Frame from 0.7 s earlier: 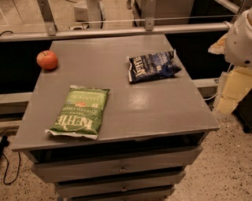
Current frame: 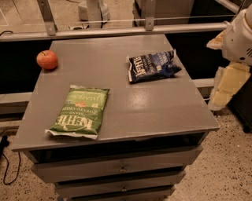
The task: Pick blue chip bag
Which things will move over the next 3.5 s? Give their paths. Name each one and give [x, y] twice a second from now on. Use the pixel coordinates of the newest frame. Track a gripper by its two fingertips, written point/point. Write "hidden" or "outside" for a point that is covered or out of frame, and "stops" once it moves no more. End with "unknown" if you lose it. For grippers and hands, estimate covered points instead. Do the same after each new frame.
blue chip bag: [152, 67] [152, 67] [152, 67] [152, 66] [152, 66] [151, 65] [152, 58] [152, 52]
robot gripper: [213, 108]/[207, 45] [198, 96]/[198, 40] [184, 83]/[190, 35] [172, 75]/[181, 34] [166, 73]/[172, 44] [160, 72]/[164, 53] [161, 64]/[164, 50] [164, 55]/[166, 44]

